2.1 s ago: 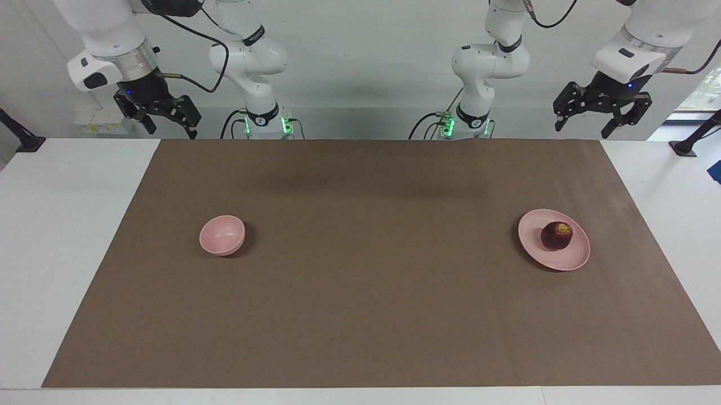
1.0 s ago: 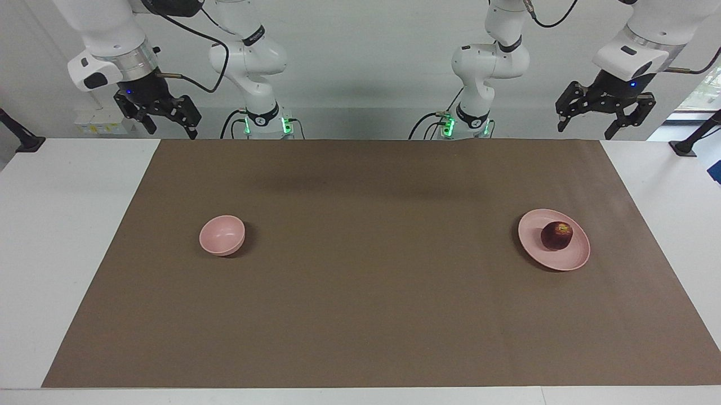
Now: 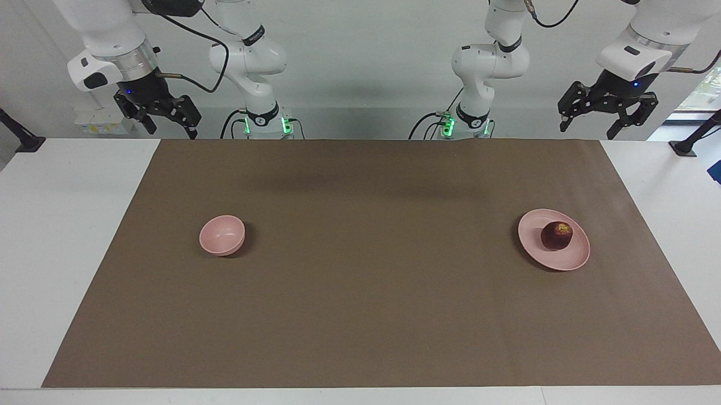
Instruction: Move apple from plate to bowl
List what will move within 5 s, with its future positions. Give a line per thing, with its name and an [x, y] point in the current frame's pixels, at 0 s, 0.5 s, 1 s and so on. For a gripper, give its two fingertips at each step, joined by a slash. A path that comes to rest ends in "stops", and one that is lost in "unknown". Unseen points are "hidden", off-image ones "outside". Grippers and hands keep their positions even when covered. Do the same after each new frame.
robot's left gripper: [565, 129]/[609, 136] [565, 129]/[609, 136] [565, 129]/[609, 136] [565, 129]/[609, 136] [565, 129]/[609, 136] [565, 129]/[609, 136] [566, 130]/[609, 137] [568, 174]/[607, 180] [561, 203]/[595, 207] [547, 225]/[579, 230] [546, 234]/[578, 238]

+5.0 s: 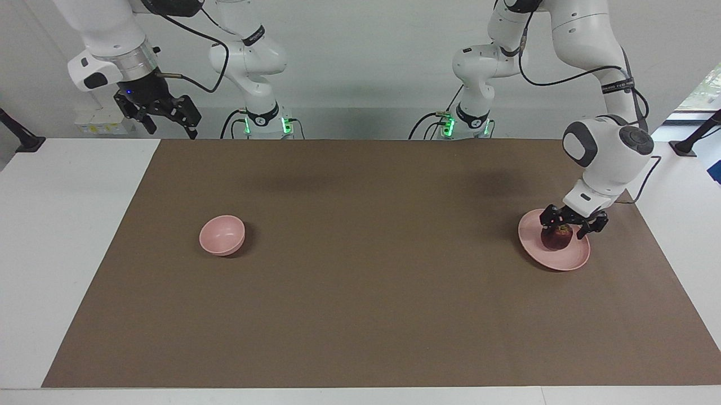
dark red apple: [557, 235] [554, 235] [554, 234] [552, 222] [523, 198] [480, 189] [448, 187] [425, 189] [410, 185] [403, 180] [401, 179]
robot's left gripper: [546, 234]/[578, 238] [546, 236]/[569, 239] [546, 234]/[568, 237] [548, 221]/[569, 225] [521, 194]/[538, 203] [476, 186]/[490, 196] [448, 181]/[459, 192] [421, 185]/[434, 195] [404, 180]/[418, 191] [393, 176]/[407, 187] [389, 174]/[404, 185]
robot's right gripper: [154, 131]/[193, 136] [154, 131]/[193, 136] [154, 131]/[193, 136] [153, 133]/[192, 137] [204, 171]/[239, 173] [300, 195]/[324, 205] [363, 189]/[368, 213] [383, 177]/[382, 206] [399, 170]/[398, 199] [407, 172]/[408, 193] [404, 171]/[405, 190]

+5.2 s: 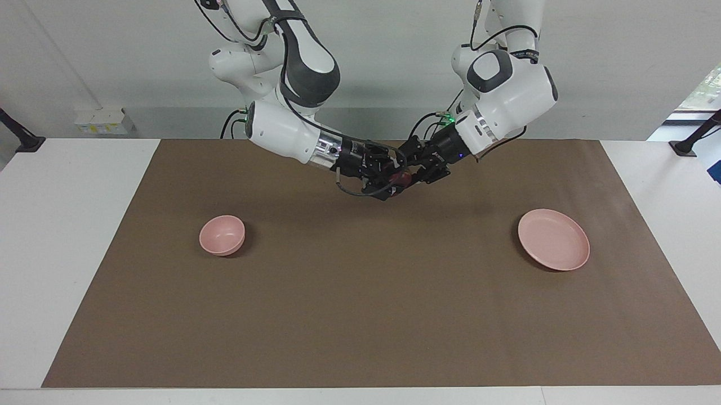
dark red apple: [400, 179] [365, 183] [289, 200] [250, 215] [216, 229] [220, 235] stops
robot's left gripper: [388, 174]/[403, 185] [394, 173]/[415, 188] [419, 187]/[451, 199] [455, 195]/[491, 202] [506, 183]/[546, 185] [532, 159]/[574, 162] [537, 154]/[579, 159] stops
robot's right gripper: [401, 171]/[403, 190] [369, 179]/[374, 196] [287, 194]/[303, 203] [207, 216]/[229, 220] [210, 225]/[231, 228] [214, 230]/[234, 233] [206, 225]/[236, 231] [180, 186]/[216, 192] [165, 122]/[204, 127] stops

